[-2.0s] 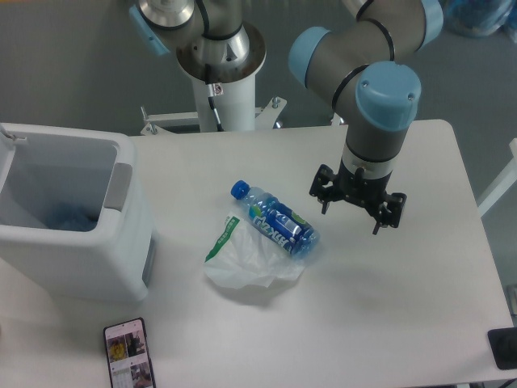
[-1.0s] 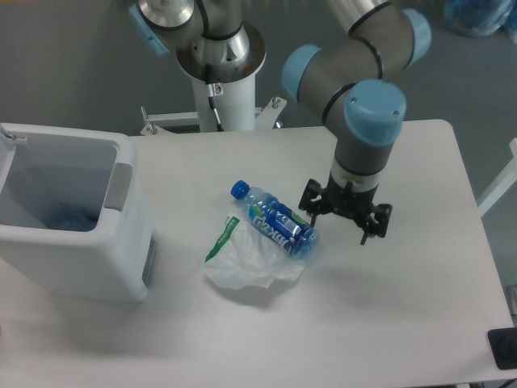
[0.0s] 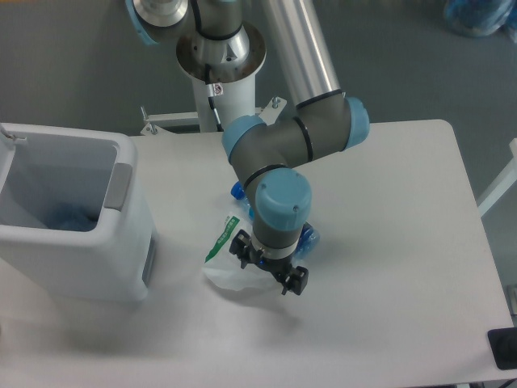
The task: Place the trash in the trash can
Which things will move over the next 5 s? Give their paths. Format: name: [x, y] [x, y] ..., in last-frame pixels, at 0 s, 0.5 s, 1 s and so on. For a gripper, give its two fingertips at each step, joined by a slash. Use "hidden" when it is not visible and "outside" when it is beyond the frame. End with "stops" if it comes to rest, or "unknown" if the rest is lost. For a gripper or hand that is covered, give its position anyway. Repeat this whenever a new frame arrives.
white plastic wrapper with green stripe: [250, 255] [249, 257] [226, 280] [226, 297] [225, 271] [225, 244] [202, 234] [173, 230] [127, 217] [68, 197] [41, 195]
blue plastic water bottle: [277, 221] [277, 221] [280, 217] [282, 209] [283, 211] stops
gripper: [286, 289]/[248, 266] [256, 287]/[239, 274] [248, 288]/[248, 288] [250, 300]/[250, 300] [254, 237]/[254, 237] [258, 222]/[258, 222] [244, 223]/[244, 223] [219, 206]/[219, 206] [179, 157]/[179, 157] [114, 151]/[114, 151] [63, 168]/[63, 168]

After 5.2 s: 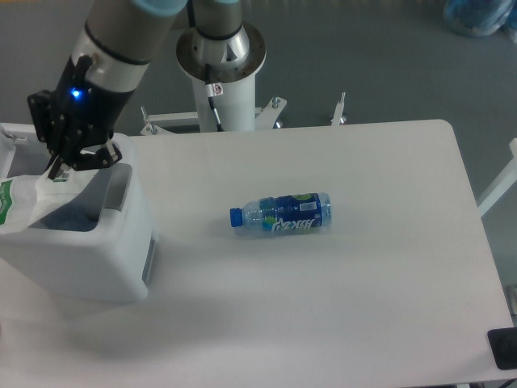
white plastic wrapper with green stripe: [36, 199] [33, 205] [41, 207] [71, 220] stops
gripper: [50, 172]/[50, 172] [54, 197]/[49, 192] [78, 213]/[32, 174] [73, 202]/[24, 161] [174, 221]/[122, 184] [242, 225]/[204, 189] [255, 227]/[225, 193] [254, 225]/[230, 191] [251, 244]/[228, 211] [246, 241]/[224, 207] [244, 236]/[225, 208]

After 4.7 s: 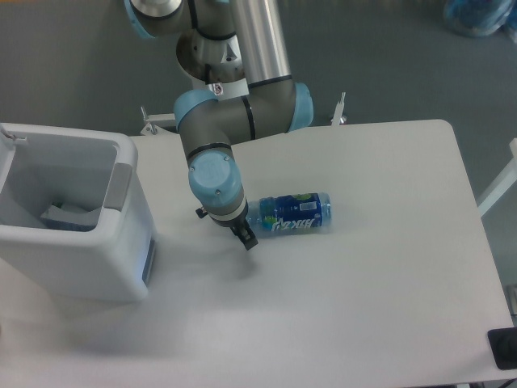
blue plastic water bottle: [284, 213] [284, 213] [289, 218] [296, 225] [281, 244] [233, 239] [143, 204] [64, 172] [39, 174] [42, 207] [44, 198]
gripper: [246, 239]/[224, 207] [242, 234]/[226, 211] [239, 230]/[232, 219] [247, 245]/[240, 236] [253, 261]/[244, 254] [216, 278]/[202, 272] [124, 216]/[109, 205] [1, 140]/outside outside outside [84, 171]/[33, 118]

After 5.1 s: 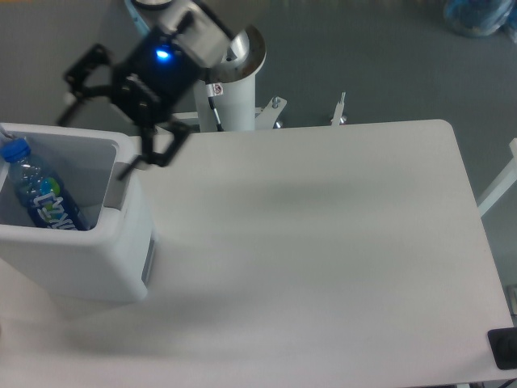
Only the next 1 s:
gripper: [111, 177]/[59, 126] [230, 208]/[175, 177] [293, 222]/[244, 204]

